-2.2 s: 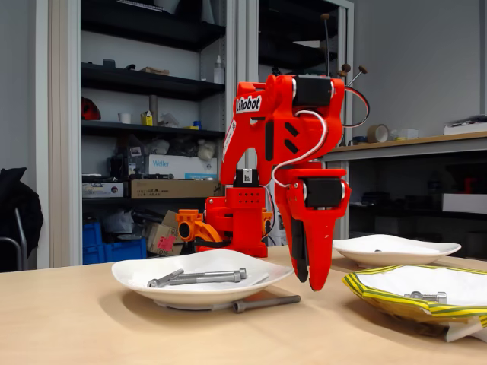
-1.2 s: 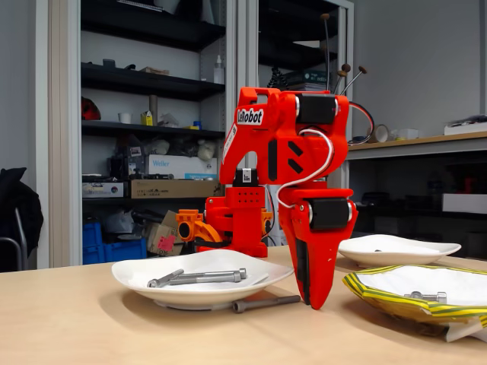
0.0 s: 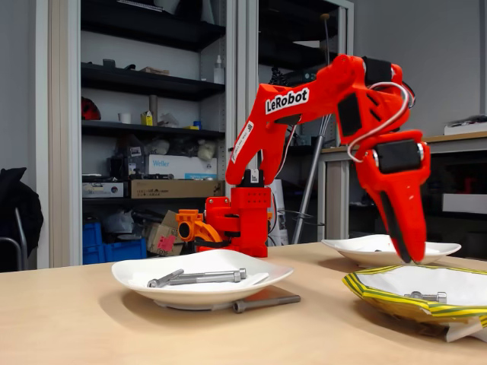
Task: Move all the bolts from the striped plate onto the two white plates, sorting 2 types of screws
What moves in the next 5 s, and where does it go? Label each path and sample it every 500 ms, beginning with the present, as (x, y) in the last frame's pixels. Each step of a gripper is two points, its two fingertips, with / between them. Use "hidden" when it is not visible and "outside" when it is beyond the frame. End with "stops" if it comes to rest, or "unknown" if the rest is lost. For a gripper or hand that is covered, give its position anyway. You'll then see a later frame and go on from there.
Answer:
short silver bolt: (413, 296) (415, 297) (413, 292) (410, 287) (407, 282) (407, 281) (407, 282) (409, 283) (409, 284) (408, 284) (406, 280)
gripper: (407, 265)/(413, 265) (419, 305)/(424, 308) (434, 312)/(435, 313) (424, 302)/(424, 302) (415, 258)/(415, 258) (413, 266)/(418, 266) (411, 274)/(415, 275) (408, 279)/(409, 280) (408, 287)/(408, 287) (409, 292)/(412, 292) (408, 294)/(409, 294)

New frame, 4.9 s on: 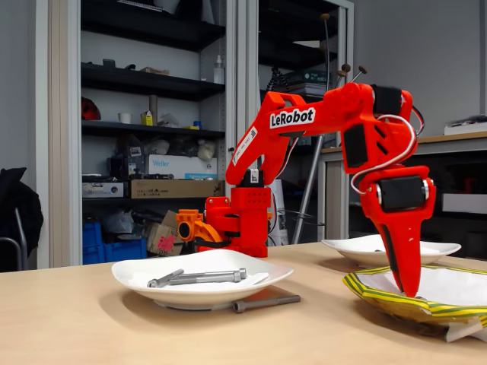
short silver bolt: (406, 284) (403, 249) (396, 250) (389, 251) (388, 251) (388, 251) hidden hidden hidden hidden (388, 251)
short silver bolt: (426, 302) (426, 302) (426, 302) (426, 302) (426, 302) (426, 302) hidden hidden hidden hidden (439, 241)
gripper: (408, 294)/(408, 294) (412, 263)/(412, 263) (423, 222)/(422, 222) (411, 226)/(406, 229) (440, 216)/(437, 215) (444, 252)/(434, 254) (445, 294)/(428, 297) (453, 303)/(436, 307) (455, 312)/(447, 314) (431, 297)/(431, 297) (447, 232)/(447, 232)

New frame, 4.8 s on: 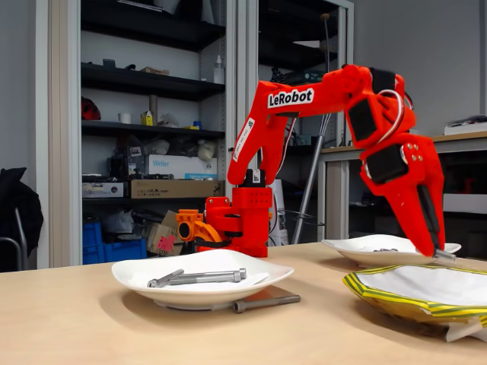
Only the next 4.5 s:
short silver bolt: (444, 255) (432, 219) (412, 237) (396, 251) stops
gripper: (440, 253)/(440, 253) (432, 220)/(432, 220) (394, 217)/(394, 217) (395, 218)/(388, 221) (373, 228)/(378, 221) (319, 275)/(325, 275) (310, 288)/(314, 292) (307, 298)/(308, 299) (286, 271)/(286, 271) (307, 240)/(307, 240)

